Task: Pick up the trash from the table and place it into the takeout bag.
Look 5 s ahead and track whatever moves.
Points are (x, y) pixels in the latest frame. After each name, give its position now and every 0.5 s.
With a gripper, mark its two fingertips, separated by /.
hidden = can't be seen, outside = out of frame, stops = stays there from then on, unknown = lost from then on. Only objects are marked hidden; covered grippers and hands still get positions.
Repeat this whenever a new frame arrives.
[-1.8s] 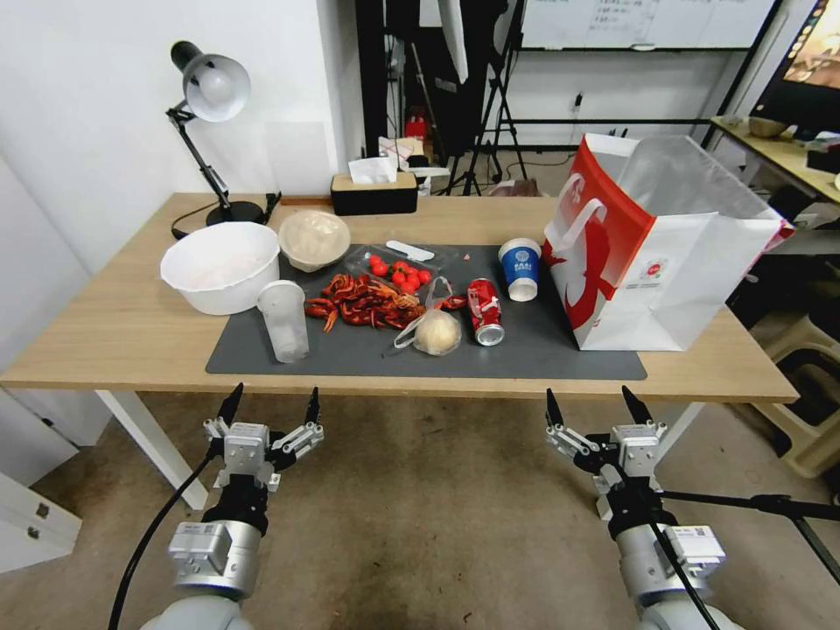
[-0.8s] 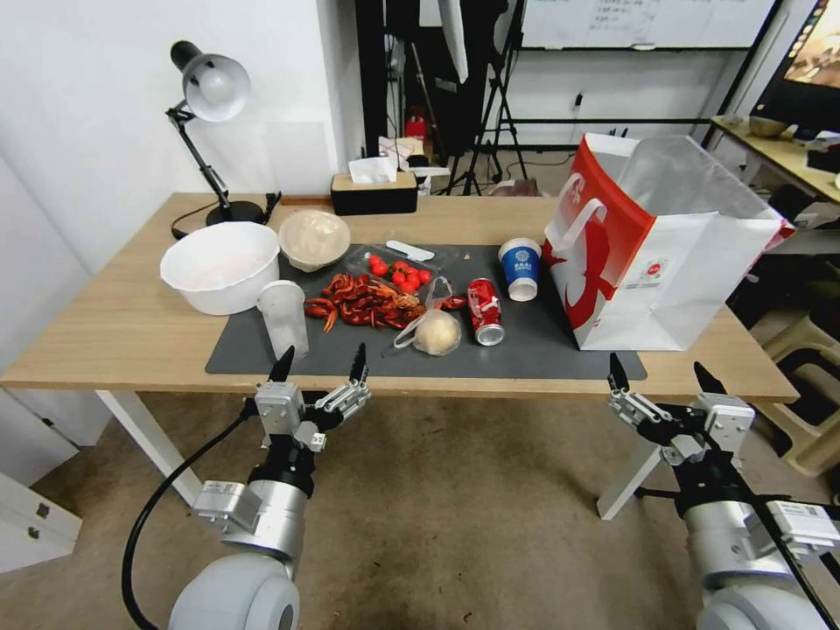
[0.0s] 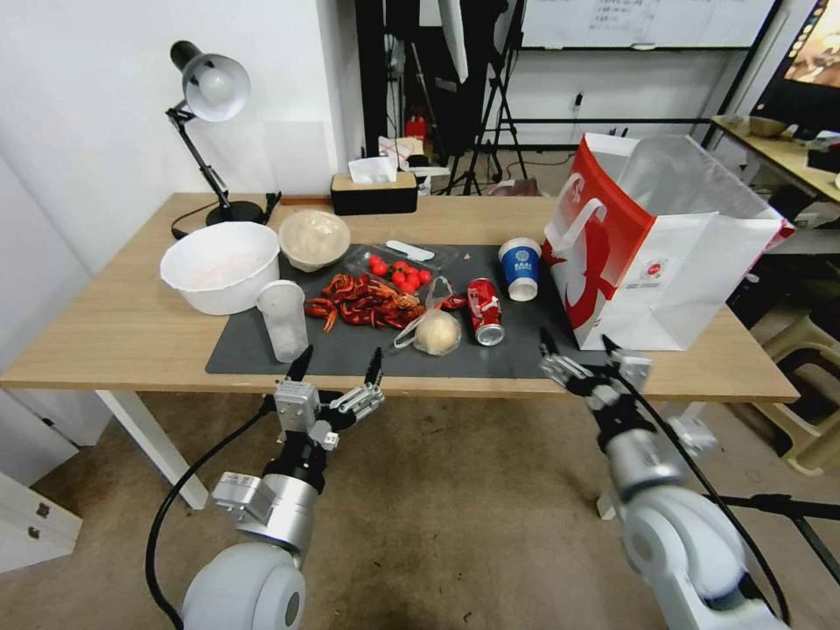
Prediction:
red soda can: (486, 311) (486, 311) (486, 311) (495, 259) (504, 206) hidden hidden hidden hidden hidden hidden
robot's left gripper: (316, 349)/(380, 351) (303, 348)/(368, 348) (299, 348)/(363, 347) (298, 349)/(363, 348) (299, 350)/(364, 349) (307, 350)/(372, 350) (306, 349)/(372, 350) (306, 348)/(372, 349) (301, 348)/(367, 349) (296, 350)/(363, 351) (294, 351)/(361, 351)
robot's right gripper: (602, 336)/(545, 330) (531, 314)/(480, 313) (512, 323)/(468, 323) (503, 329)/(477, 329) (518, 240)/(492, 240) (714, 140)/(680, 131) (741, 185)/(691, 168) (729, 140)/(670, 118) (667, 256)/(588, 269) (650, 400)/(580, 403) (630, 379)/(563, 378)

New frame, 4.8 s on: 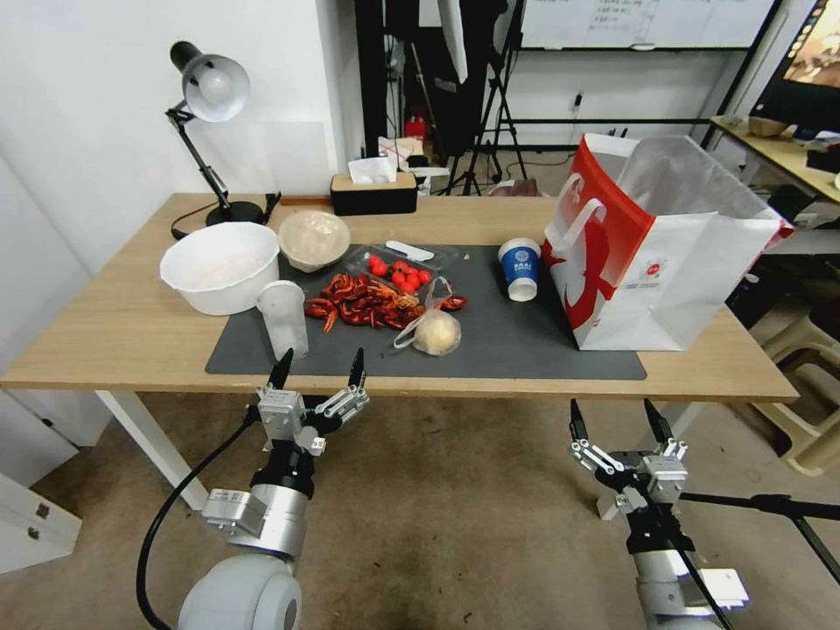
bun in clear plastic bag: (434, 328) (434, 328) (434, 328) (436, 326) (438, 323) (439, 321) (479, 261) (630, 117) (674, 151) (672, 188) hidden
robot's right gripper: (641, 400)/(572, 401) (591, 338)/(530, 335) (484, 317)/(434, 323) (457, 312)/(415, 321) (444, 323)/(421, 328) (438, 327)/(435, 327) (478, 269)/(475, 270) (627, 125)/(623, 125) (676, 160)/(673, 159) (697, 178)/(664, 172) (736, 112)/(672, 93)

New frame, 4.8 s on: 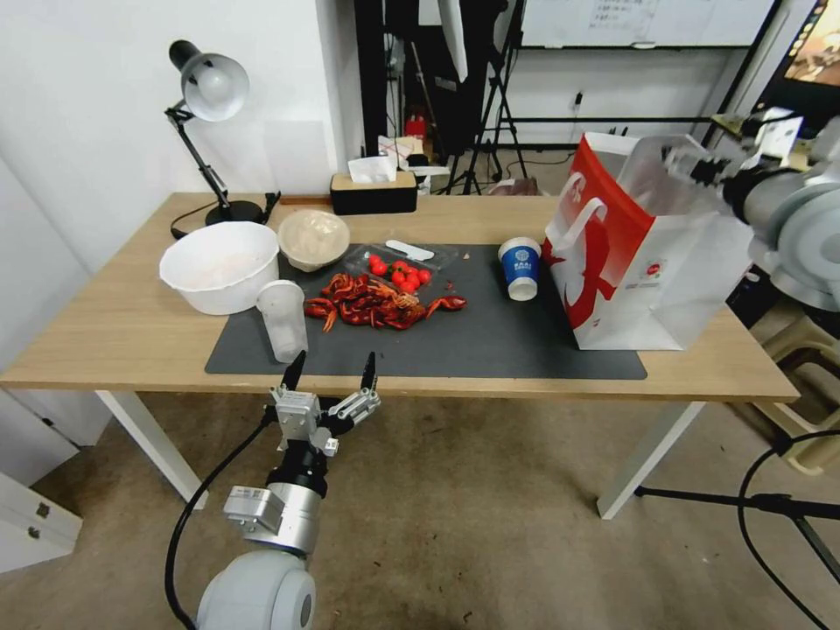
robot's right gripper: (718, 157)/(667, 144) (715, 128)/(645, 121) (661, 224)/(583, 236) (638, 362)/(566, 369) (620, 415)/(555, 419) (611, 381)/(548, 379) (583, 320)/(528, 313) (548, 276)/(496, 269) (549, 279)/(500, 271) (544, 288)/(506, 281) (531, 287)/(514, 284)

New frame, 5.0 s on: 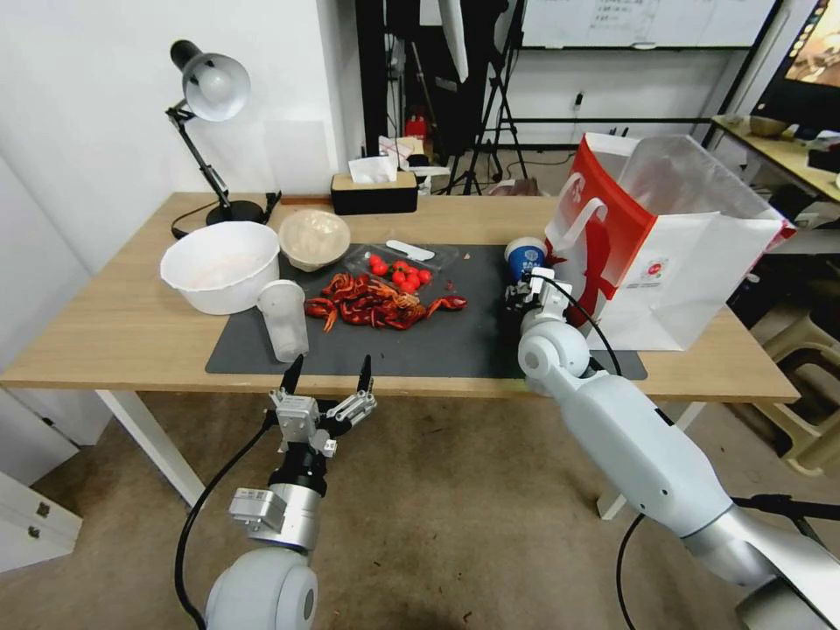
blue paper cup: (526, 268) (521, 255) (522, 173) (696, 106) (697, 148) hidden hidden hidden hidden hidden hidden
robot's left gripper: (305, 357)/(369, 358) (306, 357)/(370, 358) (310, 357)/(374, 359) (319, 357)/(384, 361) (319, 358)/(386, 363) (319, 356)/(386, 362) (310, 359)/(376, 364) (310, 363)/(376, 368) (306, 367)/(372, 372) (304, 368)/(370, 373) (287, 346)/(348, 345)
robot's right gripper: (531, 287)/(514, 284) (518, 271)/(515, 271) (519, 195)/(516, 195) (679, 141)/(675, 140) (711, 172)/(679, 165) (722, 133)/(656, 113) (644, 151)/(575, 158) (630, 284)/(557, 296) (634, 378)/(567, 379) (627, 393)/(563, 391) (620, 379)/(555, 379)

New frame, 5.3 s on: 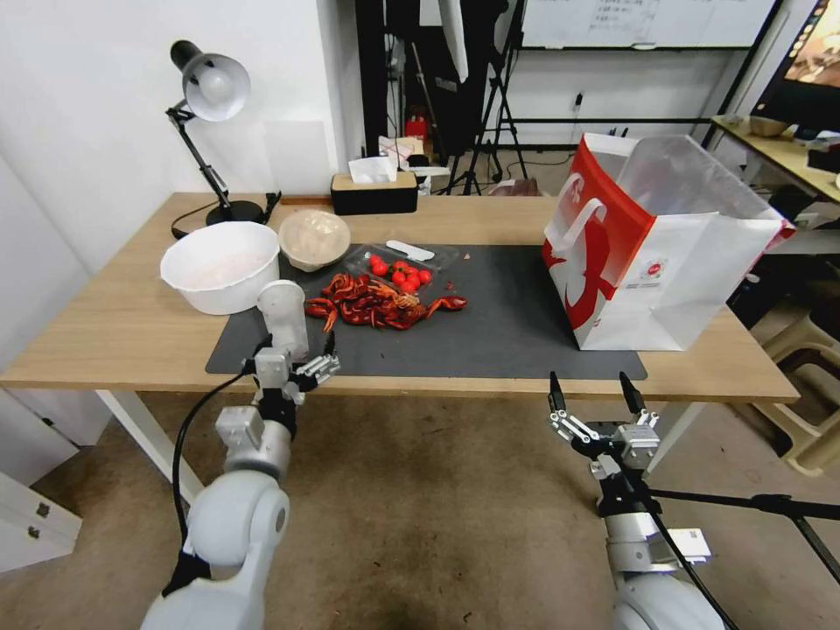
clear plastic cup: (285, 320) (286, 318) (295, 302) (347, 260) (455, 203) (564, 145) (655, 109) (710, 109) (722, 122) hidden hidden
robot's left gripper: (274, 336)/(332, 333) (258, 338)/(311, 336) (275, 335)/(305, 335) (306, 285)/(337, 291) (360, 234)/(386, 250) (455, 183)/(480, 199) (618, 135)/(649, 153) (677, 142)/(710, 160) (657, 138)/(700, 163) (580, 108)/(639, 126) (452, 143)/(501, 154)

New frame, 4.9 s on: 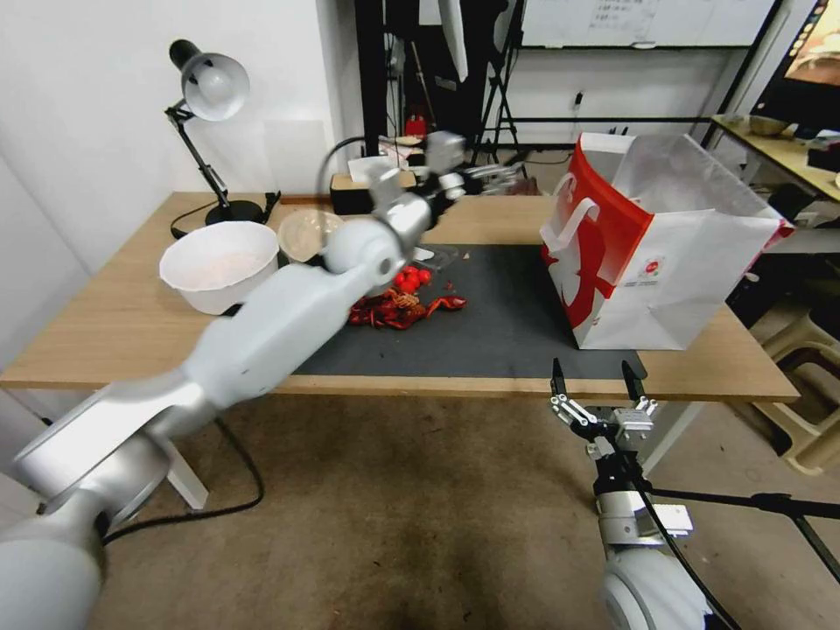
beige disposable bowl: (314, 240) (314, 240) (314, 240) (314, 240) (314, 240) (314, 240) (314, 240) (314, 240) (315, 238) (323, 228) (339, 207)
robot's left gripper: (477, 139)/(528, 151) (348, 193)/(392, 203) (291, 248)/(340, 260) (260, 317)/(314, 326) (252, 344)/(308, 351) (275, 323)/(326, 327) (281, 278)/(323, 267) (299, 269)/(336, 247) (308, 264)/(334, 248) (311, 261)/(316, 259) (319, 239)/(319, 239)

